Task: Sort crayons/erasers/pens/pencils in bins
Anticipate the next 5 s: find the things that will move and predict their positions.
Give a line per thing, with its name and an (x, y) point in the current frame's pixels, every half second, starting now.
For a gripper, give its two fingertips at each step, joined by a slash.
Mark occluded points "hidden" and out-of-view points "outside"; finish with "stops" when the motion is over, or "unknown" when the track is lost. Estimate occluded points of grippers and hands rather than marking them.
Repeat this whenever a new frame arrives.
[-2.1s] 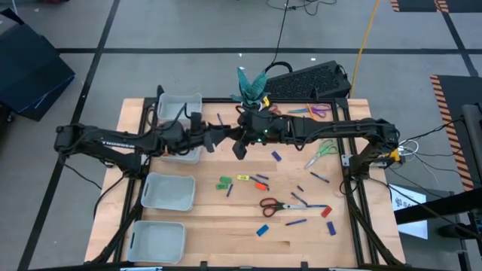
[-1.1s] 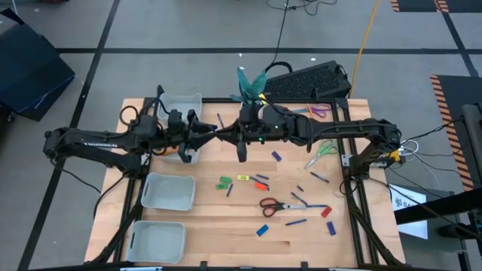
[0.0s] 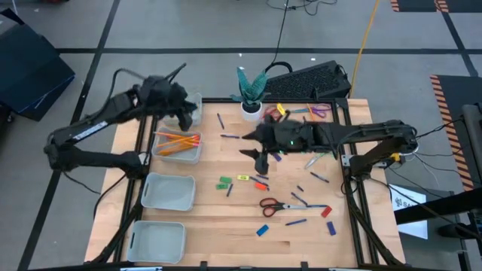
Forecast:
purple-blue crayon: (230, 136) (230, 136) (230, 136) (230, 137) (231, 142) (232, 153) (231, 166) (229, 162) (221, 143) (218, 129) (218, 129)
robot's left gripper: (196, 106)/(197, 107) (180, 103)/(181, 104) (175, 105)/(180, 109) (175, 113)/(182, 117) (178, 124)/(182, 128) (189, 141)/(190, 147) (185, 144)/(187, 151) (183, 144)/(186, 151) (195, 132)/(195, 141) (215, 128)/(212, 140) (220, 125)/(218, 136)
robot's right gripper: (240, 150)/(243, 138) (244, 165)/(248, 153) (227, 155)/(230, 145) (227, 140)/(230, 133) (234, 142)/(234, 142) (239, 161)/(239, 160) (244, 174)/(245, 171) (241, 169)/(241, 168) (226, 140)/(226, 139) (223, 133)/(224, 132) (224, 133)/(224, 132)

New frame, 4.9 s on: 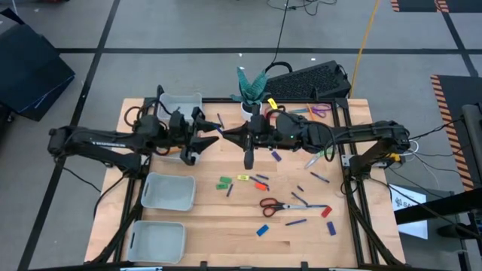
dark blue crayon: (175, 112) hidden hidden hidden hidden (174, 113) (171, 113) (172, 113) hidden (184, 112) (186, 114)
purple-blue crayon: (218, 129) (218, 128) (218, 126) hidden hidden (172, 108) (174, 113) (185, 114) (190, 115) stops
robot's left gripper: (221, 127)/(219, 138) (220, 123)/(219, 127) (221, 126)/(221, 128) (223, 125)/(223, 126) (189, 105)/(189, 105) (176, 101)/(176, 102) (174, 107)/(175, 108) (173, 103)/(179, 107) (183, 99)/(188, 105) (190, 125)/(189, 134) (200, 136)/(198, 145)
robot's right gripper: (223, 133)/(224, 132) (224, 134)/(224, 133) (224, 133)/(224, 132) (223, 136)/(225, 128) (228, 155)/(232, 142) (230, 157)/(234, 145) (230, 154)/(234, 142) (218, 159)/(224, 148) (239, 176)/(243, 166) (259, 178)/(264, 170) (264, 178)/(267, 172)

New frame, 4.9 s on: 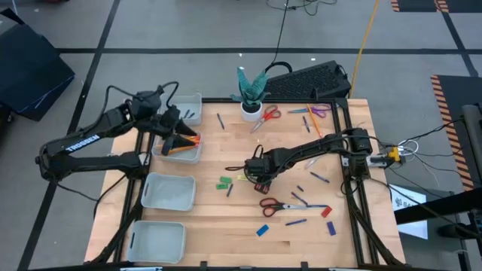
blue crayon: hidden hidden hidden hidden (231, 145) hidden hidden hidden (177, 108) (178, 112) (179, 114)
robot's left gripper: (197, 136)/(195, 145) (208, 133)/(206, 141) (210, 141)/(210, 145) (222, 141)/(220, 151) (236, 140)/(232, 152) (235, 144)/(234, 145) (216, 137)/(216, 138) (191, 113)/(192, 114) (179, 106)/(180, 106) (176, 107)/(183, 108) (175, 96)/(184, 99)
robot's right gripper: (263, 179)/(266, 171) (269, 175)/(270, 174) (257, 160)/(257, 160) (234, 151)/(234, 150) (231, 144)/(231, 143) (230, 144)/(231, 143) (235, 158)/(237, 147) (248, 174)/(250, 162) (249, 152)/(253, 141) (215, 132)/(220, 123) (217, 128)/(222, 122)

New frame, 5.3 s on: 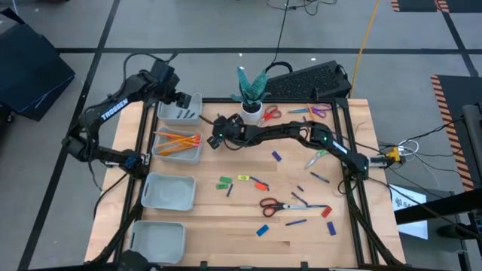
long blue crayon: (220, 120) (220, 120) (220, 120) (220, 120) hidden hidden (240, 140) (241, 123) (241, 120) hidden hidden
robot's left gripper: (177, 98)/(185, 101) (177, 98)/(185, 102) (176, 100)/(185, 103) (179, 104)/(187, 109) (176, 97)/(184, 102) (183, 116)/(188, 124) (216, 127)/(216, 137) (238, 116)/(234, 129) (244, 117)/(241, 122) (240, 115)/(239, 116) (190, 101)/(190, 101)
robot's right gripper: (215, 128)/(220, 124) (217, 131)/(223, 127) (217, 127)/(225, 123) (221, 129)/(224, 127) (221, 133)/(222, 132) (242, 153)/(242, 153) (247, 145)/(248, 145) (249, 126)/(250, 125) (248, 125)/(249, 124) (245, 131)/(249, 122) (244, 151)/(249, 138)

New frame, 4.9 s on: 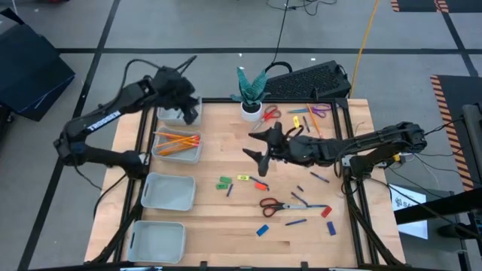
navy crayon: (258, 181) (258, 181) hidden hidden hidden hidden (250, 127) (246, 130) (237, 125) (223, 117) hidden
robot's left gripper: (197, 102)/(198, 103) (184, 103)/(184, 104) (182, 108)/(186, 111) (182, 109)/(189, 115) (197, 111)/(201, 119) (215, 116)/(216, 126) (237, 121)/(236, 135) (250, 129)/(249, 138) (248, 130)/(248, 131) (198, 105)/(199, 106) (179, 107)/(180, 108)
robot's right gripper: (243, 148)/(249, 134) (244, 163)/(247, 149) (249, 180)/(251, 168) (251, 182)/(252, 173) (255, 178)/(255, 177) (244, 152)/(244, 151) (249, 119)/(249, 118) (244, 122)/(244, 121) (243, 125)/(245, 118) (241, 137)/(246, 122) (244, 159)/(247, 145)

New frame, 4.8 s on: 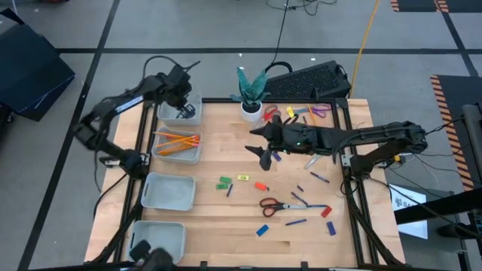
short blue crayon: (230, 190) (230, 190) (230, 190) hidden hidden (230, 168) (236, 157) (242, 145) (240, 142) (240, 140) (236, 134)
robot's left gripper: (182, 103)/(183, 103) (179, 109)/(181, 111) (175, 113)/(182, 118) (182, 115)/(188, 119) (197, 112)/(201, 118) (205, 121)/(207, 126) (223, 128)/(225, 130) (237, 138)/(239, 139) (241, 139)/(243, 140) (242, 137)/(242, 138) (242, 135)/(242, 136)
robot's right gripper: (245, 145)/(250, 132) (240, 180)/(238, 167) (232, 195)/(226, 186) (231, 194)/(228, 189) (235, 192)/(235, 191) (233, 173)/(233, 172) (241, 143)/(241, 142) (244, 142)/(244, 141) (242, 139)/(242, 138) stops

